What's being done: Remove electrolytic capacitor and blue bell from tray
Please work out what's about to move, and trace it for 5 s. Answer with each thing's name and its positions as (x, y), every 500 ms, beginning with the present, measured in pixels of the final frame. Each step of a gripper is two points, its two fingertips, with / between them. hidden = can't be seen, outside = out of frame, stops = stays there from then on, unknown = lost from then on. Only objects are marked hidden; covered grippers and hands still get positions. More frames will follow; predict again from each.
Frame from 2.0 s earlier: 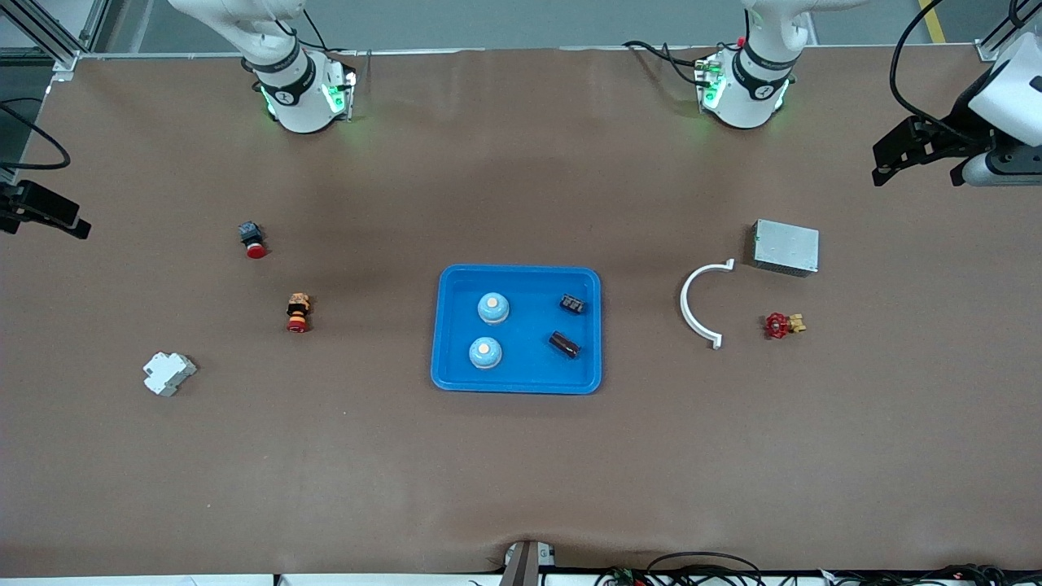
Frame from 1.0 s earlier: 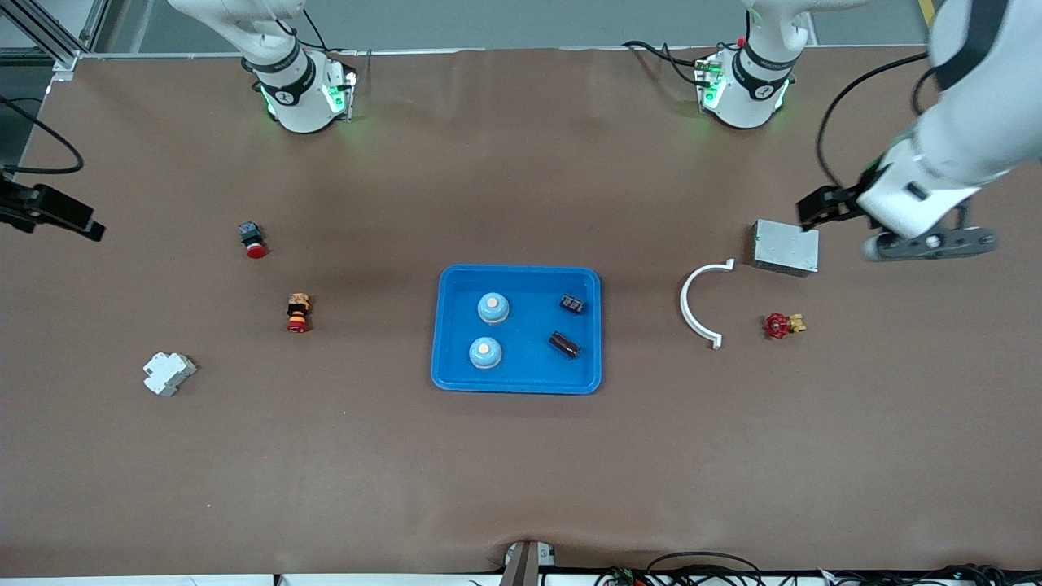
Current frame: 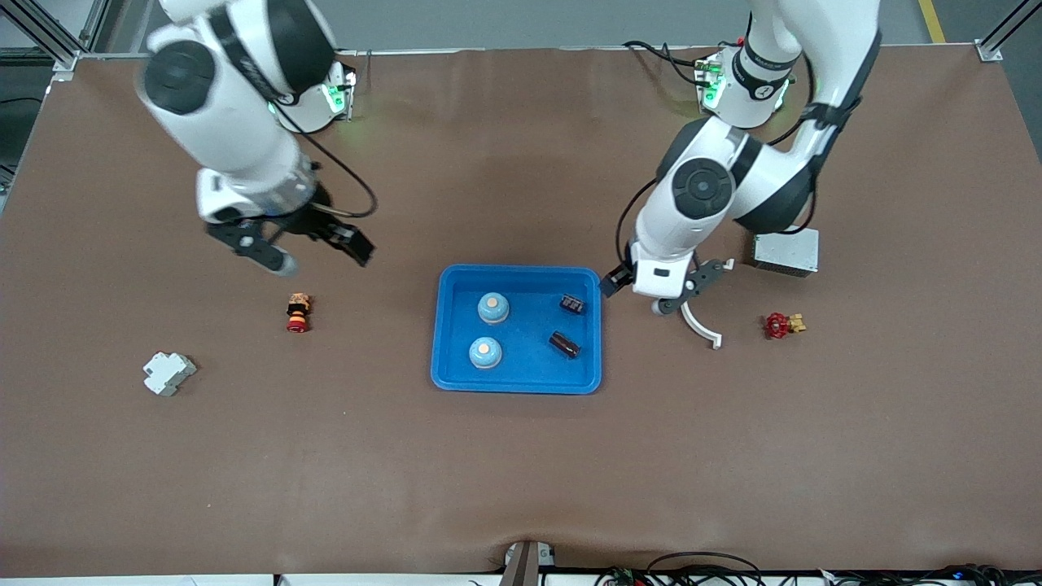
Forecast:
light blue bell: (493, 308) (493, 308) (493, 308) (493, 308) (493, 308) (493, 309) (490, 313) hidden hidden (285, 337) (267, 325)
short black capacitor: (573, 304) (573, 304) (573, 304) (573, 304) (577, 305) (651, 321) (759, 328) (816, 327) (822, 338) (828, 350) hidden
robot's left gripper: (609, 290)/(643, 263) (567, 313)/(586, 282) (563, 314)/(577, 288) (565, 308)/(573, 294) (568, 316)/(574, 304) (641, 330)/(647, 316) (753, 334)/(762, 322) (812, 328)/(823, 318) (831, 345)/(842, 337) (827, 361)/(850, 344) (795, 360)/(822, 333)
robot's right gripper: (325, 238)/(369, 262) (411, 272)/(450, 295) (442, 302)/(479, 325) (456, 308)/(491, 329) (472, 297)/(507, 317) (474, 298)/(507, 318) (481, 308)/(504, 323) (451, 320)/(476, 335) (348, 333)/(378, 343) (275, 338)/(306, 341) (248, 329)/(277, 328)

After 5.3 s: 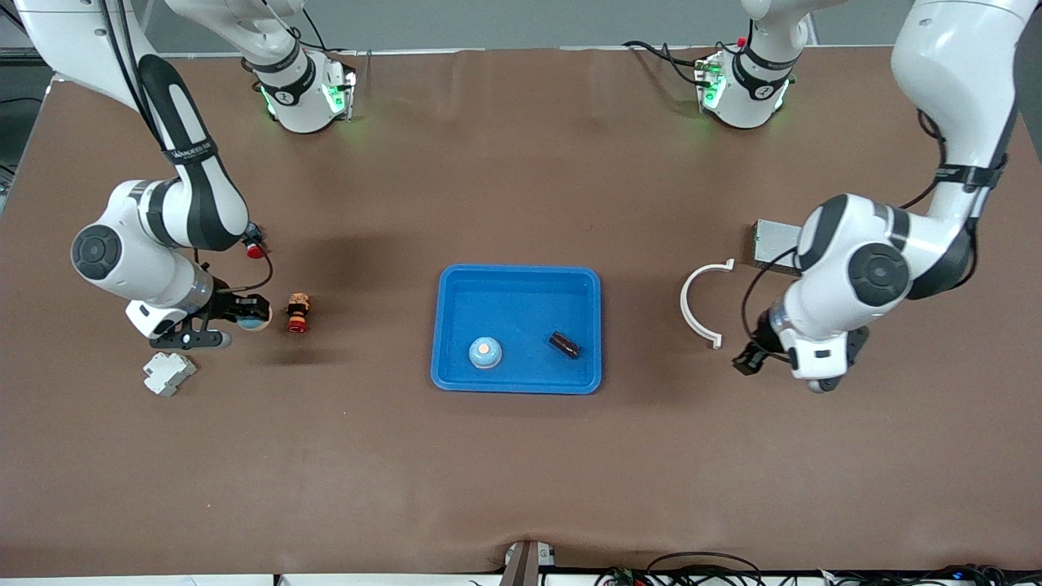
long dark brown capacitor: (565, 345) (565, 345) (565, 345) (565, 345) (564, 348) (594, 348) (666, 339) (727, 325) (737, 314) (743, 307) (745, 306)
robot's left gripper: (741, 363)/(759, 337) (645, 359)/(658, 330) (583, 356)/(596, 329) (556, 359)/(568, 334) (556, 358)/(563, 344) (581, 361)/(588, 346) (668, 346)/(677, 331) (738, 325)/(747, 311) (742, 317)/(750, 304) (734, 309)/(742, 297) (733, 311)/(741, 298)
robot's right gripper: (237, 318)/(264, 316) (217, 312)/(244, 310) (224, 313)/(250, 311) (228, 314)/(254, 313) (217, 309)/(257, 307) (206, 292)/(255, 299) (305, 280)/(352, 299) (411, 279)/(452, 304) (457, 309)/(493, 335) (459, 325)/(494, 350) (464, 335)/(497, 361)

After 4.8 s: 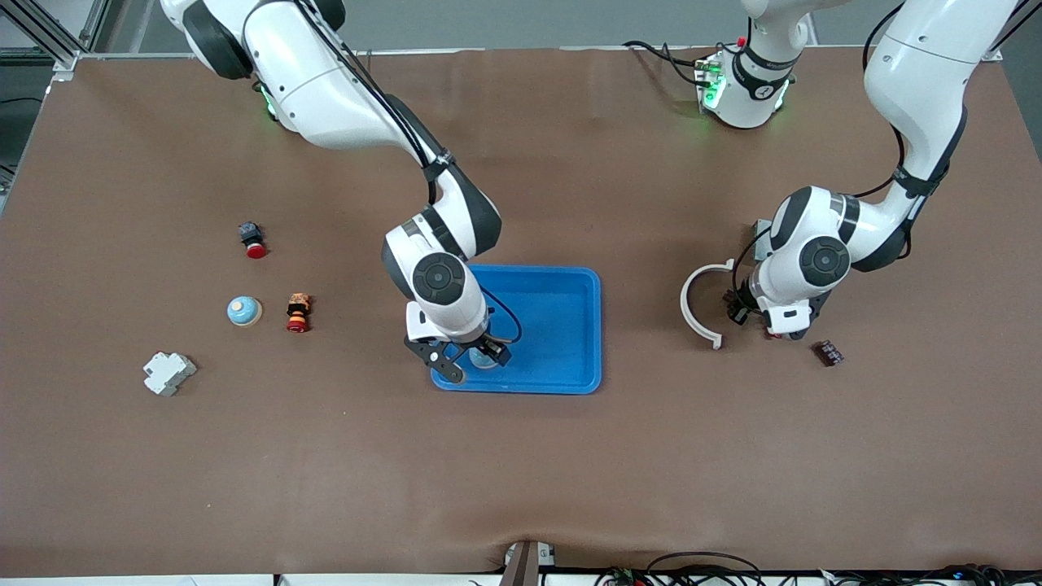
light blue bell: (485, 353) (485, 353) hidden hidden hidden (257, 379) (248, 380) (231, 380) (227, 374) stops
robot's left gripper: (732, 308)/(740, 295) (737, 317)/(748, 302) (742, 343)/(765, 309) (757, 363)/(785, 326) (780, 392)/(815, 359) (821, 381)/(870, 356) (856, 338)/(917, 320) (879, 295)/(949, 285) (884, 233)/(952, 229) (879, 203)/(947, 199) (873, 199)/(941, 195)
robot's right gripper: (462, 331)/(496, 357) (464, 339)/(497, 364) (469, 342)/(498, 363) (470, 338)/(492, 355) (422, 346)/(448, 362) (277, 379)/(309, 387) (227, 386)/(258, 389) (211, 382)/(241, 382) (213, 374)/(241, 373) (208, 371)/(236, 369) (203, 372)/(231, 370)

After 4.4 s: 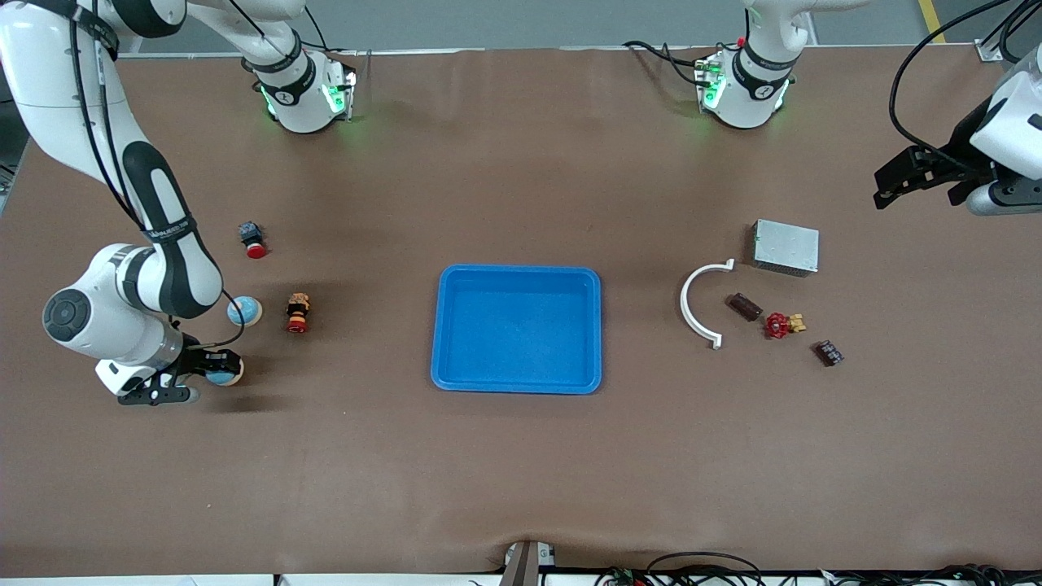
robot's left gripper: (879, 205)/(947, 201) (875, 200)/(942, 196) (870, 194)/(938, 191) (858, 192)/(926, 190) stops
robot's right gripper: (207, 372)/(235, 370) (205, 372)/(233, 370) (203, 372)/(231, 370) (202, 371)/(235, 368) (197, 370)/(238, 367) (202, 366)/(244, 364) (173, 332)/(220, 330) (130, 288)/(182, 288) (100, 262)/(157, 263) (84, 241)/(143, 242) (69, 226)/(130, 227)

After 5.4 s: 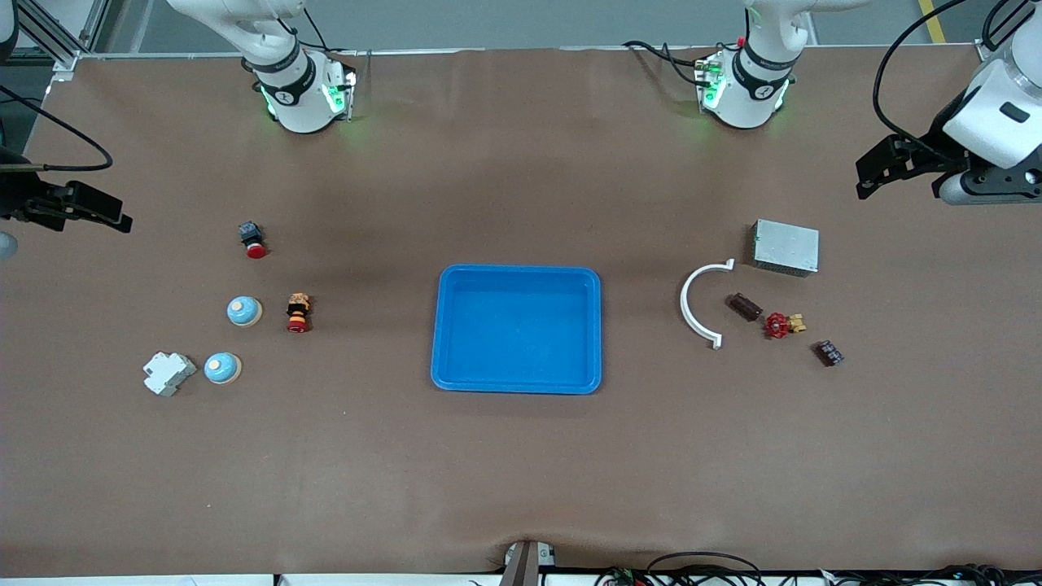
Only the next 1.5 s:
robot's right gripper: (67, 225)/(128, 226) (65, 225)/(127, 226) (52, 224)/(117, 226) (39, 223)/(107, 226)

